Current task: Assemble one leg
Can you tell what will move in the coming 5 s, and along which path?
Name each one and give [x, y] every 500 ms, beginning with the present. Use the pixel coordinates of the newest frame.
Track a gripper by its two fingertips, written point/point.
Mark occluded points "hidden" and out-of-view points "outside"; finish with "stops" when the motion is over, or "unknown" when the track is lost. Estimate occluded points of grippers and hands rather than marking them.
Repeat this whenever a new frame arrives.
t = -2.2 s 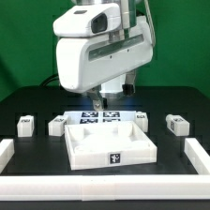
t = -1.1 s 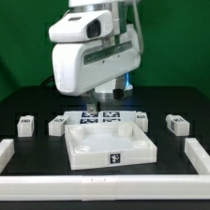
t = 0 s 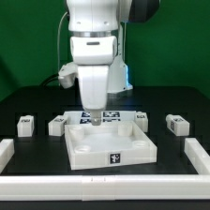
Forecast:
white square tabletop: [109, 145] [109, 145] [109, 145] [109, 145] [109, 145] [107, 144] [106, 143] [104, 145] [101, 148] [111, 151] [130, 154]
gripper: [95, 123]/[97, 110] [96, 124]/[95, 111] [90, 123]/[89, 111] [95, 128]/[93, 116] [94, 135]/[91, 122] [93, 131]/[92, 126] [92, 129]/[92, 128] [92, 130]/[92, 128] [97, 133]/[98, 132] [102, 135]/[102, 133] [130, 140]/[130, 139]

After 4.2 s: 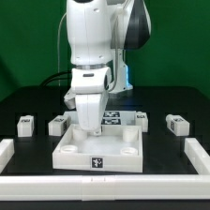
white square tabletop: [100, 149] [118, 152] [137, 156] [152, 158] stops
gripper: [97, 133]/[98, 132] [115, 137]/[115, 136] [137, 142]/[137, 141] [137, 145]/[136, 140] [138, 150]/[135, 136] [137, 145]/[136, 132] [137, 124]/[139, 114] [129, 125]/[143, 114] [137, 121]/[165, 116] [161, 117]/[189, 114] [161, 116]/[188, 113]

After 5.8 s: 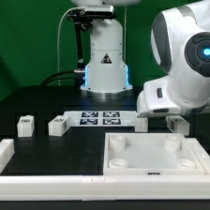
white table leg with tags: [178, 125] [178, 125] [179, 125] [180, 125] [180, 125] [179, 113] [179, 107] [176, 101] [174, 94] [178, 100] [181, 111]
gripper: [164, 116]/[191, 114] [166, 120]/[193, 117] [169, 120]/[190, 117] [173, 120]/[185, 118] [173, 120]/[185, 118] [171, 102]/[183, 101] [172, 103]/[185, 101] [168, 98]/[181, 96] [164, 94]/[177, 92] [170, 100]/[183, 98] [170, 110]/[185, 108]

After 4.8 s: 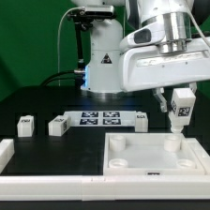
white square tabletop: [152, 158] [152, 158] [152, 158] [152, 158] [152, 158] [148, 157] stops
white table leg with tags: [181, 110] [181, 113] [185, 122] [189, 130] [188, 135] [185, 142] [184, 145] [182, 144] stops
gripper: [171, 110]/[185, 108] [169, 112]/[183, 110] [175, 123]/[190, 121] [178, 134]/[194, 131] [175, 137]/[191, 135] [172, 145]/[188, 143] [172, 148]/[187, 146] [163, 149]/[196, 144] [161, 149]/[197, 143] [163, 134]/[199, 129] [162, 138]/[199, 130]

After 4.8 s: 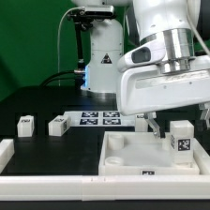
white square tabletop: [148, 156] [148, 156] [149, 157] [150, 157] [150, 157] [152, 157] stops
white table leg with tags: [182, 144] [182, 144] [182, 144] [182, 144] [182, 144] [184, 144] [187, 144] [189, 144] [189, 144] [189, 144] [187, 144]
gripper: [164, 138]/[200, 131] [160, 137]/[198, 129] [160, 138]/[198, 130] [171, 136]/[187, 132] [172, 135]/[190, 134] [185, 133]/[198, 137] [187, 132]/[202, 138] [171, 135]/outside [172, 139]/[208, 132] [179, 138]/[201, 134] [179, 137]/[197, 136]

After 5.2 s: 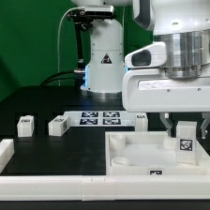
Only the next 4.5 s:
white table leg with tags: [186, 145] [190, 146] [191, 147] [191, 147] [191, 147] [191, 147] [189, 148] [188, 148] [188, 148] [186, 147]
gripper: [178, 137]/[197, 137] [185, 136]/[198, 140] [185, 135]/[204, 142] [175, 138]/outside [176, 142]/outside [183, 142]/[205, 138] [181, 143]/[199, 140] [180, 140]/[196, 142] [182, 139]/[194, 142] [171, 139]/[207, 142]

